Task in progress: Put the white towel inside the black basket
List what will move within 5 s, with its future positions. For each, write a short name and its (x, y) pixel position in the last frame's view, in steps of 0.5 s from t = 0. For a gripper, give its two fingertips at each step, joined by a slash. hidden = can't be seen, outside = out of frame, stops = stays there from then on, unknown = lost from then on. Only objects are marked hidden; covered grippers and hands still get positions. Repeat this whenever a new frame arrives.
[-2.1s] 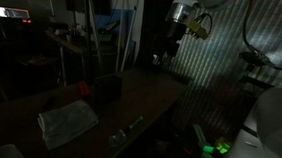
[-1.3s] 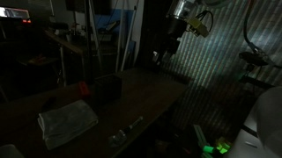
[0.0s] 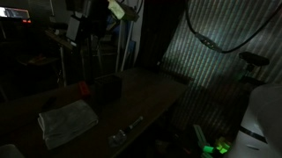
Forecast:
white towel: (67, 123) (67, 123) (67, 123) (68, 123) (69, 122) (70, 122) (73, 112) (90, 83) (110, 64) (111, 70) (111, 77)
gripper: (93, 48)/(77, 53) (75, 76)/(62, 87) (77, 96)/(68, 108) (75, 104)/(68, 116) (76, 110)/(70, 119) (76, 112)/(73, 115) (73, 102)/(71, 104) (88, 70)/(86, 71) (115, 51)/(113, 52) (112, 60)/(111, 61) (114, 69)/(112, 70)

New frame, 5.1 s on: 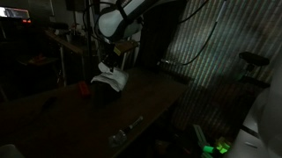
white towel: (111, 78) (109, 81) (108, 82) stops
gripper: (114, 70)/(112, 71) (113, 76)/(111, 77) (110, 77)/(108, 78) (111, 81)/(109, 82) (110, 88)/(108, 89) (110, 90)/(109, 91) (111, 75)/(105, 78) (115, 62)/(103, 66) (119, 70)/(108, 75) (122, 75)/(111, 80) (122, 77)/(111, 81)

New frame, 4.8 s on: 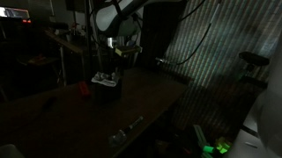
white towel: (107, 83) (107, 83) (107, 84) (107, 84) (107, 82) (107, 81) (107, 82) (107, 85) (108, 89) stops
gripper: (122, 76)/(111, 80) (121, 80)/(110, 83) (119, 84)/(110, 87) (116, 86)/(115, 86) (113, 75)/(112, 75) (110, 72)/(109, 73) (108, 72)/(107, 72) (110, 78)/(109, 78) (111, 89)/(111, 89) (114, 93)/(113, 94) (115, 83)/(111, 85)

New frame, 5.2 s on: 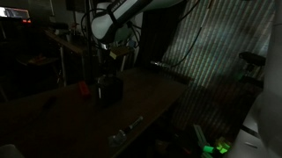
gripper: (115, 75)/(108, 79) (108, 71)/(100, 75) (105, 71)/(96, 76) (104, 75)/(96, 79) (101, 78)/(99, 79) (100, 78)/(100, 78) (102, 79)/(102, 79) (102, 79)/(102, 79) (103, 80)/(103, 80) (104, 80)/(103, 80) (105, 81)/(105, 81)

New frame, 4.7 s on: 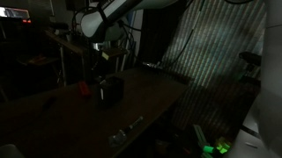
gripper: (104, 81)/(104, 81) (106, 82)/(105, 82) (110, 80)/(105, 83) (112, 82)/(108, 84) (112, 85)/(111, 86) (111, 85)/(111, 85) (108, 87)/(108, 87) (109, 94)/(109, 94) (109, 95)/(109, 95) (111, 85)/(108, 87) (115, 69)/(105, 73)

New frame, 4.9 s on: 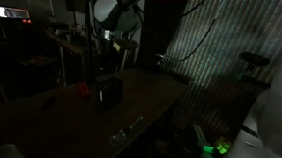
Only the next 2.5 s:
gripper: (114, 71)/(105, 74) (118, 65)/(105, 68) stops

